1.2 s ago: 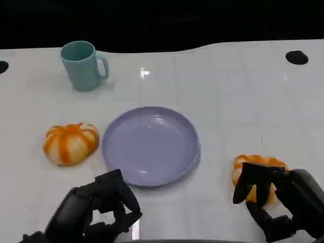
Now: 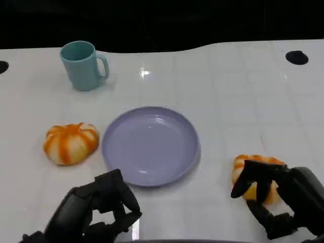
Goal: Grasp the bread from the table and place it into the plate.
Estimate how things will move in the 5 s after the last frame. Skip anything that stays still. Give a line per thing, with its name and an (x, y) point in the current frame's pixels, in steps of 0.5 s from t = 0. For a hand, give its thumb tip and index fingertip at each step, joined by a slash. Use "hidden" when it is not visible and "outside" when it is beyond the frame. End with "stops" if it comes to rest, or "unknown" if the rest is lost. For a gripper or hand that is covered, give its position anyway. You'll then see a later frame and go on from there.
orange striped bread roll: (260, 179) (260, 179) (260, 179) (259, 176) (257, 174) (259, 170) (257, 154) (231, 137) (197, 134) (165, 136) (143, 156)
left robot hand: (141, 214)/(138, 211) (140, 214)/(137, 211) (140, 214)/(138, 211) (141, 213)/(138, 211) (142, 213)/(139, 210) (143, 212)/(140, 210) (144, 212)/(141, 210) (145, 212)/(142, 210) (148, 213)/(145, 211) (152, 214)/(149, 212) (152, 214)/(149, 212)
right robot hand: (248, 201)/(233, 196) (260, 203)/(233, 165) (272, 213)/(244, 153) (266, 207)/(241, 154) (261, 201)/(238, 155) (260, 193)/(243, 158) (258, 177)/(243, 147) (232, 161)/(218, 131) (197, 157)/(183, 127) (167, 158)/(149, 128) (154, 161)/(134, 117)

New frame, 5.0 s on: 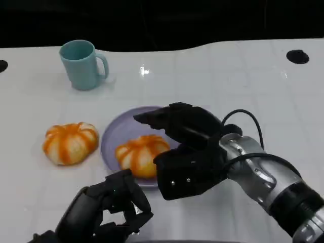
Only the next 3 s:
left robot hand: (152, 214)/(149, 212) (152, 213)/(149, 211) (151, 213)/(148, 211) (150, 212)/(147, 210) (148, 212)/(145, 210) (145, 212)/(142, 210) (144, 213)/(141, 211)
right robot hand: (154, 161)/(134, 117) (161, 168)/(139, 119) (189, 180)/(169, 137) (219, 187)/(207, 175) (240, 199)/(232, 198) (244, 207)/(238, 207) (245, 209)/(239, 208)

